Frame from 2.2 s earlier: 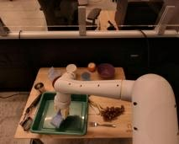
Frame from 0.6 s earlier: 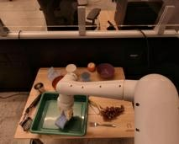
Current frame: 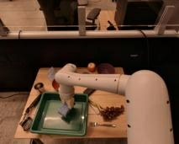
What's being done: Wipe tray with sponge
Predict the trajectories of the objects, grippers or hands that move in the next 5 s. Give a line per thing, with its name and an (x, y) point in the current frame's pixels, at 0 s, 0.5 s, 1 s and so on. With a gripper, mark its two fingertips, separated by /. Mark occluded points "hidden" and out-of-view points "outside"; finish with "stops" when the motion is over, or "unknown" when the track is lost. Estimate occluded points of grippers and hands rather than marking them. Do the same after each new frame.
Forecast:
blue sponge: (64, 110) (57, 111) (57, 120) (64, 122) (70, 116) (67, 112) (59, 116) (61, 123) (68, 120) (70, 114) (64, 114)
robot's right gripper: (65, 105)/(64, 104) (57, 106)/(55, 105) (56, 116)/(54, 115) (64, 120)/(62, 120) (71, 110)/(70, 109) (67, 107)/(65, 106) (57, 111)/(55, 111) (60, 120)/(58, 120) (69, 117)/(67, 116) (72, 109)/(70, 108) (62, 109)/(60, 109)

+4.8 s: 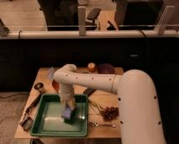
blue sponge: (67, 112) (58, 117) (64, 123) (66, 123) (66, 119) (65, 115) stops
robot's right gripper: (67, 108)/(65, 108) (57, 113)/(55, 113) (62, 120)/(60, 119) (71, 117)/(69, 116) (67, 111)/(65, 110) (64, 111)/(62, 111) stops

